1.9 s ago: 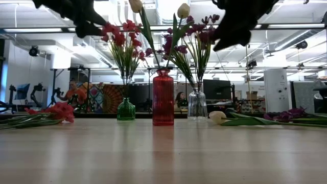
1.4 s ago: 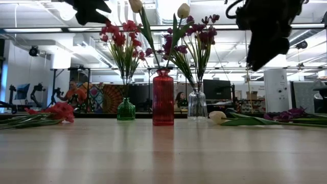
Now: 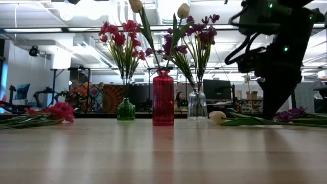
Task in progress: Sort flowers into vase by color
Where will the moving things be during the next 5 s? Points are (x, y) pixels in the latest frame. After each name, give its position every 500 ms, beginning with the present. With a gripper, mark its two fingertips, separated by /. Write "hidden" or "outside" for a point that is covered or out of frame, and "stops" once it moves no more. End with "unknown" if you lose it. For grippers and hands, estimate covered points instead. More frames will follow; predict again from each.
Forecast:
cream tulip with green leaves: (258, 121) (257, 120) (256, 118) (240, 59) (219, 3) (199, 3) (179, 3) (166, 3) (166, 4) (165, 9) (165, 13)
robot's left gripper: outside outside outside outside (97, 14)/(92, 3) (87, 28)/(86, 21) stops
robot's right gripper: (265, 116)/(268, 114) (265, 127)/(267, 125) (265, 120)/(265, 120) (230, 43)/(230, 43) outside outside outside outside outside outside (164, 1)/(164, 2)

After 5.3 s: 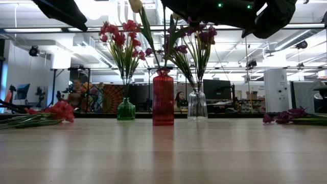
cream tulip with green leaves: (165, 14) (165, 29) (163, 36) (163, 41) stops
robot's left gripper: (86, 30)/(85, 23) (86, 30)/(85, 23) (85, 30)/(83, 23) (81, 33)/(79, 24) (77, 35)/(76, 24) (81, 38)/(81, 28) (75, 44)/(77, 31) (18, 78)/(29, 78) (17, 87)/(25, 91) (25, 86)/(31, 89) (45, 74)/(48, 76)
robot's right gripper: (164, 1)/(165, 2) (161, 6)/(164, 11) (165, 7)/(169, 12) (174, 6)/(177, 11) outside/(198, 6) (253, 62)/(258, 70) (304, 96)/(310, 96) (303, 98)/(307, 97) (304, 98)/(308, 97) (315, 107)/(321, 103) (317, 112)/(325, 108)

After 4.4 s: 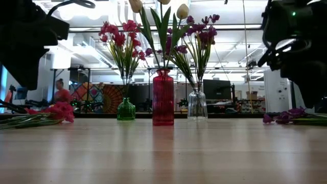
purple flower bunch: (301, 118) (301, 118) (300, 118) (294, 111) (279, 93) (265, 75) (233, 34) (218, 14) (218, 14) (214, 18) (211, 21)
robot's left gripper: (24, 86)/(31, 89) (37, 80)/(41, 83) (86, 38)/(86, 40) (90, 31)/(91, 34) (90, 31)/(91, 34) (90, 31)/(92, 34) (91, 31)/(93, 33) (95, 28)/(98, 30) (104, 16)/(109, 18) (108, 13)/(114, 17) (109, 14)/(115, 19)
robot's right gripper: (311, 105)/(318, 101) (322, 112)/outside (326, 121)/outside (325, 125)/outside (320, 117)/(321, 116) (273, 77)/(273, 77) (228, 25)/(228, 26) outside outside (220, 8)/(220, 8) (213, 13)/(213, 13)

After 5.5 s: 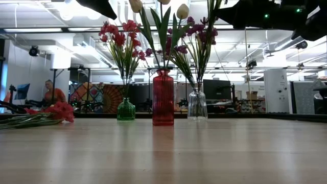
purple flower bunch: (211, 21) (210, 22) (208, 27) (208, 27) (207, 29) (207, 32) (206, 32) (206, 34) (204, 36) (205, 39) (205, 39)
robot's right gripper: (214, 12)/(214, 12) (214, 11)/(214, 11) (210, 18)/(210, 18) (210, 18)/(210, 18) (209, 20)/(210, 20) (209, 24)/(209, 24) (209, 25)/(209, 25) (208, 26)/(210, 26) (207, 30)/(210, 31) (208, 36)/(211, 36) (207, 37)/(211, 38)

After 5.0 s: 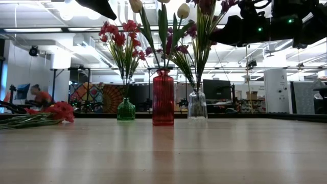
purple flower bunch: (205, 39) (204, 41) (202, 42) (200, 42) (200, 42) (200, 42) (199, 42) (194, 42) (193, 42) (192, 42) (198, 36)
robot's right gripper: (207, 37)/(211, 38) (209, 40)/(214, 41) (210, 43)/(214, 43) (211, 42)/(215, 42) (205, 44)/(208, 45) (203, 48)/(207, 48) (202, 45)/(206, 46) (193, 42)/(197, 41) (194, 42)/(197, 41) (196, 41)/(196, 41) (201, 35)/(201, 35)

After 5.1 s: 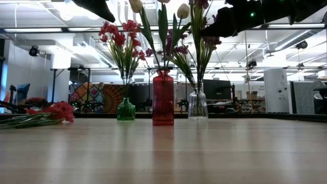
purple flower bunch: (199, 35) (202, 39) (203, 41) (204, 43) (206, 45) (207, 47) (207, 48) (206, 50) (206, 50) (203, 51) (202, 51)
robot's right gripper: (202, 34)/(202, 34) (204, 38)/(204, 38) (205, 40)/(205, 40) (206, 44)/(206, 44) (206, 46)/(206, 46) (207, 49)/(207, 49) (207, 50)/(207, 50) (208, 52)/(208, 52) (208, 52)/(208, 52) (208, 53)/(213, 53) (209, 53)/(213, 55)

